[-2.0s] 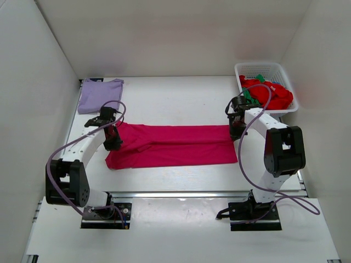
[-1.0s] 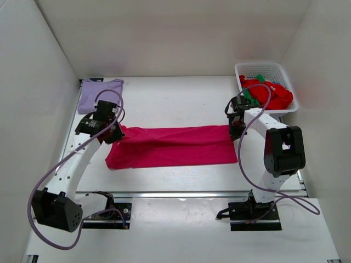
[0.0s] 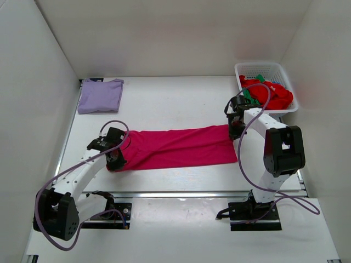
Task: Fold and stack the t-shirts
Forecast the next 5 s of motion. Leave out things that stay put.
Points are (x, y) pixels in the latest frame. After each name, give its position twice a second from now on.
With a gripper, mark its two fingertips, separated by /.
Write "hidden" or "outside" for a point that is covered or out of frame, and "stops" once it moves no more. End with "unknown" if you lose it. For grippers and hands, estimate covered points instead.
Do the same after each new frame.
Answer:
magenta t-shirt: (172, 148) (172, 148) (172, 148) (173, 147) (179, 145) (182, 140) (176, 138) (172, 140) stops
robot's left gripper: (120, 169)/(121, 168) (119, 154)/(127, 149) (124, 157)/(129, 153) (122, 161)/(128, 158) (134, 139)/(139, 137) (153, 103)/(156, 102) (152, 102)/(156, 101) (155, 100)/(159, 99) (145, 92)/(149, 91) (138, 119)/(143, 118) (155, 170)/(159, 168)
robot's right gripper: (231, 139)/(233, 139) (226, 136)/(235, 136) (217, 130)/(223, 129) (215, 138)/(221, 137) (217, 150)/(224, 150) (204, 166)/(212, 166) (187, 170)/(196, 170) (181, 170)/(191, 169) (205, 154)/(212, 154) (211, 163)/(218, 163) (206, 166)/(213, 165)

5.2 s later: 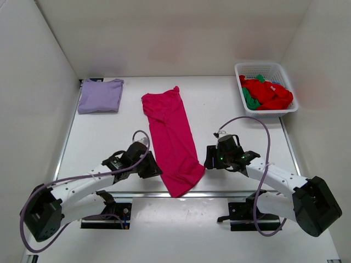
magenta t-shirt: (172, 140) (172, 140) (172, 140) (173, 141) (177, 137) (178, 135) stops
robot's left gripper: (158, 174)/(162, 172) (157, 157)/(162, 155) (154, 153)/(160, 151) (160, 117)/(165, 115) (166, 109)/(171, 108) (168, 109)/(174, 107) (157, 85)/(166, 83) (122, 149)/(130, 146) (150, 180)/(157, 178) (158, 183)/(164, 182) (158, 183)/(165, 181)
robot's right gripper: (205, 166)/(213, 165) (203, 169)/(207, 168) (202, 176)/(204, 176) (200, 181)/(202, 180) (203, 182)/(206, 181) (202, 180)/(207, 178) (204, 171)/(215, 169) (209, 170)/(218, 169) (203, 177)/(212, 176) (202, 177)/(211, 176) (200, 176)/(209, 176)

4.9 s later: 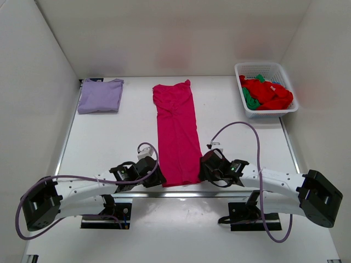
magenta t-shirt: (178, 135) (178, 135) (178, 136) (179, 140) (178, 142) (178, 142) (178, 142) (177, 135) (178, 127) (178, 125) (177, 124)
robot's left gripper: (158, 182)/(165, 180) (164, 185)/(166, 184) (162, 185)/(163, 185) (158, 189)/(159, 189) (158, 190)/(159, 190) (158, 190)/(159, 190) (157, 189)/(158, 189) (159, 172)/(160, 172) (157, 153)/(158, 153) (159, 142)/(160, 142) (157, 136)/(158, 136)
robot's right gripper: (200, 176)/(209, 176) (200, 177)/(208, 176) (202, 180)/(202, 180) (205, 187)/(205, 187) (200, 190)/(206, 189) (200, 195)/(203, 194) (200, 189)/(200, 189) (199, 175)/(199, 175) (200, 149)/(200, 149) (200, 141)/(200, 141) (198, 133)/(198, 133)

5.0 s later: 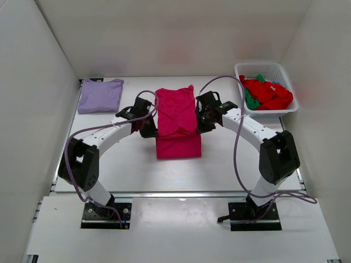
magenta t-shirt: (177, 124) (177, 123) (177, 123) (177, 123) (177, 123) (177, 123) (177, 123) (176, 127) (175, 137) (174, 145) (176, 135)
robot's left gripper: (157, 136)/(158, 136) (157, 135)/(158, 134) (157, 134)/(158, 134) (155, 127)/(161, 124) (152, 135)/(158, 132) (152, 160)/(159, 156) (151, 157)/(157, 153) (156, 154)/(157, 154) (158, 162)/(158, 162) (151, 171)/(151, 171) (154, 145)/(154, 145)
robot's right gripper: (198, 133)/(198, 133) (198, 132)/(198, 132) (196, 130)/(196, 130) (194, 125)/(198, 125) (198, 136)/(204, 135) (192, 154)/(199, 154) (192, 152)/(199, 152) (195, 154)/(196, 154) (194, 162)/(194, 162) (196, 178)/(196, 178) (200, 146)/(200, 146)

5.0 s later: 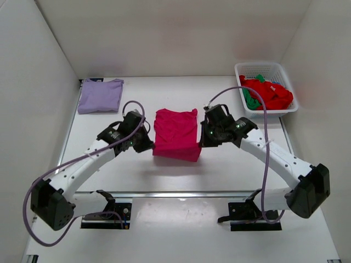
magenta t-shirt: (176, 135) (177, 133) (174, 130) (175, 125) (177, 123) (178, 124) (175, 134) (174, 140) (173, 137) (173, 135) (172, 134)
robot's left gripper: (154, 145)/(154, 145) (155, 126)/(155, 126) (153, 118)/(153, 118) (158, 110)/(158, 110) (163, 109)/(163, 109) (159, 127)/(159, 127) (155, 146)/(155, 146) (151, 150)/(151, 150) (151, 137)/(151, 137) (150, 128)/(150, 128) (148, 124)/(148, 124)
robot's right gripper: (200, 146)/(200, 146) (200, 125)/(200, 125) (197, 117)/(197, 117) (198, 111)/(198, 111) (201, 116)/(201, 116) (202, 129)/(202, 129) (201, 146)/(201, 146) (201, 147)/(201, 147) (198, 128)/(198, 128) (196, 117)/(196, 117) (196, 115)/(196, 115)

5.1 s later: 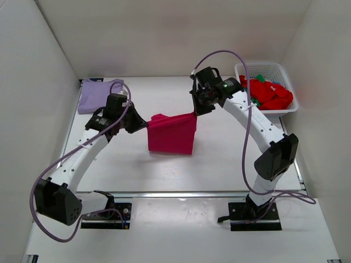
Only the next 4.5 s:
magenta t-shirt: (172, 134) (173, 134) (171, 133) (172, 130) (168, 130) (166, 132) (168, 132) (170, 127) (171, 126) (171, 124)
robot's left gripper: (148, 123)/(148, 123) (151, 121)/(151, 121) (149, 117)/(149, 117) (149, 116)/(149, 116) (148, 113)/(148, 113) (144, 121)/(144, 121) (149, 115)/(149, 115) (155, 104)/(155, 104) (158, 107)/(158, 107) (152, 110)/(152, 110)
robot's right gripper: (196, 115)/(196, 115) (197, 113)/(197, 113) (195, 114)/(195, 114) (195, 111)/(195, 111) (193, 119)/(193, 119) (190, 136)/(190, 136) (194, 124)/(194, 124) (196, 112)/(196, 112) (196, 113)/(196, 113) (192, 107)/(192, 107)

